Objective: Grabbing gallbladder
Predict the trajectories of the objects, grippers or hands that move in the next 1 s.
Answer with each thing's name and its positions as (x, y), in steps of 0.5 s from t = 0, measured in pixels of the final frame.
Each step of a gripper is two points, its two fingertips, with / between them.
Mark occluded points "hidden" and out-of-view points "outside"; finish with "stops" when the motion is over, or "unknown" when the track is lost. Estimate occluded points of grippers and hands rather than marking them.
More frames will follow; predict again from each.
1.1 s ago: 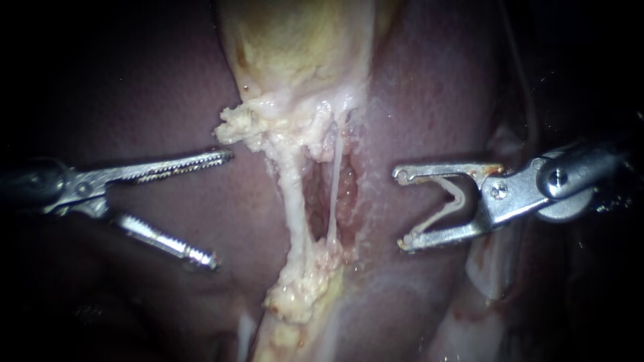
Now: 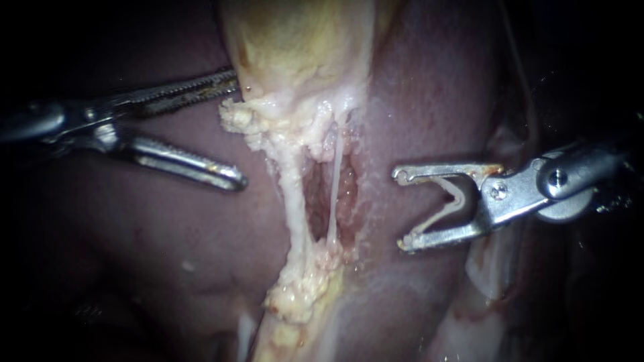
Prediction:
left gripper: (252, 76)/(243, 183) (283, 103)/(286, 158) (284, 115)/(284, 135)

